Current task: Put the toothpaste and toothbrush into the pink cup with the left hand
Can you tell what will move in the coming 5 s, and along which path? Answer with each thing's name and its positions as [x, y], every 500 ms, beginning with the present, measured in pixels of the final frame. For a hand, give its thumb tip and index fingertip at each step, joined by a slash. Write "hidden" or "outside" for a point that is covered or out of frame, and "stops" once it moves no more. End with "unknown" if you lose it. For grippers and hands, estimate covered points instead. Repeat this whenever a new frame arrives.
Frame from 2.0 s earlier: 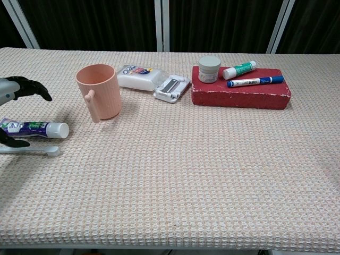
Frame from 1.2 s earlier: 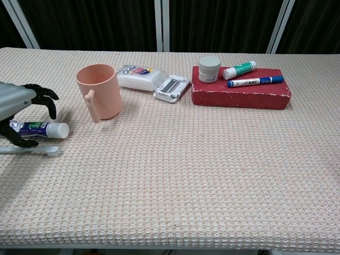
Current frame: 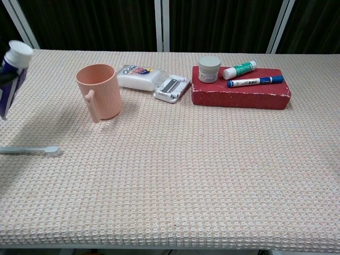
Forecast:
purple toothpaste tube: [12, 79] [43, 29] [76, 27] [87, 57] [91, 68] [89, 71] [92, 78] [96, 81] [101, 84] stops
left robot hand: [16, 75]/[7, 55] [41, 21]/[37, 16] [74, 14]/[67, 6] [86, 52]/[76, 32] [89, 67]/[83, 48] [88, 71]/[94, 54] [92, 72]/[99, 55] [94, 66]/[101, 48] [74, 43]/[78, 23] [19, 42]/[7, 21] [3, 134]/[15, 116]

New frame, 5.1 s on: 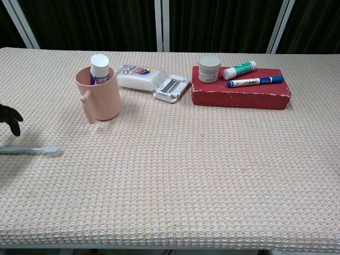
pale blue toothbrush: [22, 150] [22, 150] [22, 151] [21, 151] [20, 152] [18, 147] [15, 134] [3, 77] [15, 20] [58, 17] [80, 32]
left robot hand: [0, 152]/[17, 134] [2, 156]/[15, 142] [3, 159]/[14, 146] [3, 156]/[10, 147] [3, 155]/[9, 147] [4, 151]/[10, 143] [5, 139]/[9, 130] [1, 88]/[2, 72] [10, 16]/[9, 12] [57, 21]/[54, 16] [79, 45]/[77, 38]

